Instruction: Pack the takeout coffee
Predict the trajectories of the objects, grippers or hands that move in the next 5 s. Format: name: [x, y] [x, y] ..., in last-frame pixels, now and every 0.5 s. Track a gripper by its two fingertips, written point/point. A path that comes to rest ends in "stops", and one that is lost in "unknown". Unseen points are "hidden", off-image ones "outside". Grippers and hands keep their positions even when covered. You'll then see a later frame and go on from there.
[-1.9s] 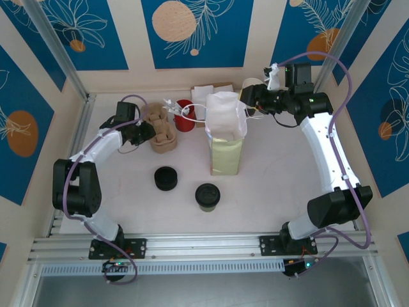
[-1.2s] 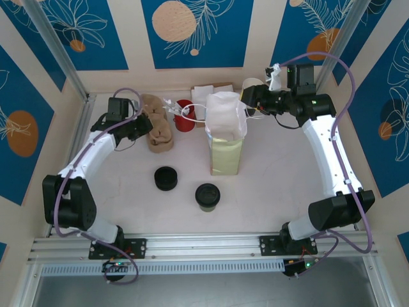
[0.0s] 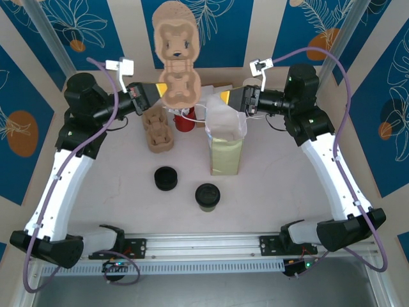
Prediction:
brown pulp cup carrier: [178, 64] [201, 65] [207, 65] [216, 69] [213, 89] [205, 109] [203, 115] [202, 118] [202, 119] [204, 117] [211, 110]
robot's left gripper: [165, 86]/[165, 86] [187, 88]/[187, 88] [192, 86]/[192, 86] [189, 83]/[197, 90] [198, 84]/[206, 99] [198, 97]/[203, 111] [200, 110]/[204, 124] [201, 113]/[204, 126] [203, 115]/[205, 125] [206, 113]/[208, 120] [211, 104]/[213, 112]
robot's right gripper: [221, 95]/[225, 93] [220, 100]/[222, 96] [221, 99]/[221, 99] [229, 100]/[229, 100] [231, 115]/[231, 115] [221, 132]/[221, 132] [219, 136]/[219, 136] [220, 138]/[220, 138] [219, 138]/[219, 138] [222, 134]/[226, 135] [248, 123]/[258, 124]

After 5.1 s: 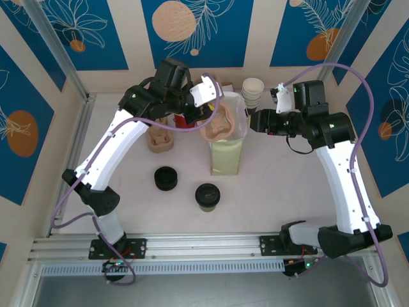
brown pulp cup carrier: [213, 108] [215, 107] [217, 106] [221, 107] [227, 110] [232, 117] [237, 125] [238, 127] stops
green and white paper bag: [226, 133] [226, 133] [227, 133] [229, 134] [236, 135] [239, 136] [242, 138] stops
robot's left gripper: [211, 102]/[214, 110] [214, 100]/[217, 107] [213, 97]/[216, 104] [220, 99]/[223, 106] [227, 103]/[230, 109] [233, 111]/[235, 116] [238, 121]/[240, 127] [238, 129]/[240, 134] stops
robot's right gripper: [250, 122]/[261, 122] [246, 113]/[256, 114] [243, 116]/[252, 117] [246, 116]/[246, 116] [253, 117]/[254, 117] [258, 122]/[258, 122] [260, 122]/[260, 122] [258, 124]/[258, 124] [257, 128]/[257, 128] [254, 121]/[264, 123] [268, 117]/[279, 122]

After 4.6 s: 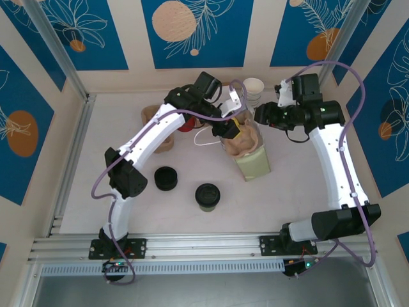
brown pulp cup carrier: [238, 130] [240, 129] [241, 128] [242, 127] [242, 124] [242, 128] [242, 134] [242, 137] [243, 141] stops
green and white paper bag: [243, 140] [244, 140] [244, 140] [245, 140] [246, 142] [245, 144] [245, 145] [245, 146] stops
robot's left gripper: [239, 129]/[240, 134] [241, 129]/[242, 133] [241, 129]/[243, 133] [242, 125]/[244, 129] [242, 123]/[244, 126] [239, 126]/[242, 130] [241, 132]/[243, 136] [241, 137]/[243, 142] [244, 143]/[246, 149] [246, 147]/[247, 152] [248, 149]/[249, 154]
robot's right gripper: [256, 117]/[267, 120] [269, 124]/[280, 129] [263, 140]/[271, 146] [264, 144]/[266, 146] [263, 148]/[264, 149] [260, 149]/[262, 150] [260, 149]/[261, 150] [260, 151]/[261, 152] stops

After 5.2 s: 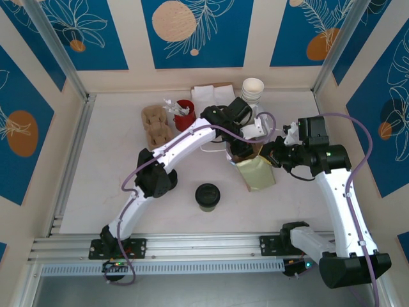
green and white paper bag: [249, 147] [251, 146] [253, 145] [256, 143] [258, 141] [258, 141] [258, 141] [257, 139] [257, 136] [255, 135] [252, 141]
robot's left gripper: [249, 149]/[251, 155] [248, 143]/[254, 159] [251, 132]/[257, 151] [250, 113]/[260, 133] [237, 104]/[248, 125] [228, 112]/[241, 131] [228, 112]/[241, 131] [228, 111]/[241, 130] [228, 109]/[243, 126] [230, 109]/[245, 125] [247, 113]/[260, 124]
robot's right gripper: [259, 153]/[260, 155] [262, 152]/[263, 153] [265, 149]/[266, 150] [264, 143]/[270, 150] [284, 117]/[293, 124] [272, 104]/[284, 109] [263, 111]/[273, 113] [265, 111]/[266, 112] [269, 107]/[270, 108] [270, 111]/[270, 111] [273, 116]/[273, 116]

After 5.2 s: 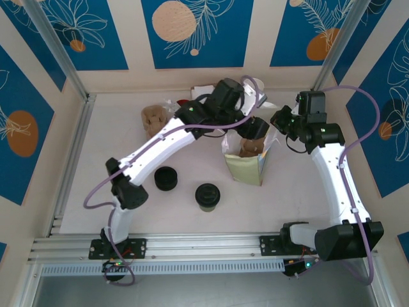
brown pulp cup carrier: [252, 145] [254, 151] [256, 153] [256, 154] [256, 155] [252, 157] [250, 157] [249, 155] stops
green and white paper bag: [251, 144] [253, 150] [254, 153] [254, 152] [254, 153] [252, 154] [251, 153] [250, 151] [250, 149] stops
robot's left gripper: [255, 120]/[267, 129] [252, 134]/[262, 139] [257, 140]/[267, 145] [255, 137]/[267, 143] [259, 138]/[269, 143] [257, 143]/[264, 146] [252, 149]/[259, 151] [251, 156]/[257, 158] [248, 159]/[254, 161] stops
robot's right gripper: [275, 119]/[275, 119] [279, 125]/[279, 125] [277, 127]/[278, 127] [278, 127]/[279, 127] [279, 128]/[279, 128] [275, 130]/[275, 131] [275, 132]/[275, 133] [272, 129]/[272, 129] [270, 124]/[270, 125] stops

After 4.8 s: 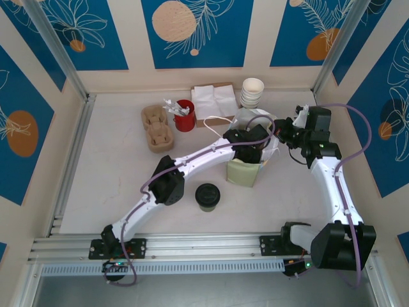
robot's left gripper: [245, 160]/[253, 162] [246, 160]/[254, 162] [249, 161]/[257, 163] [244, 156]/[254, 159] [245, 155]/[256, 158] [249, 144]/[261, 147] [248, 126]/[262, 129] [244, 116]/[258, 120] [200, 100]/[215, 103] [233, 104]/[245, 107] [254, 132]/[261, 134]

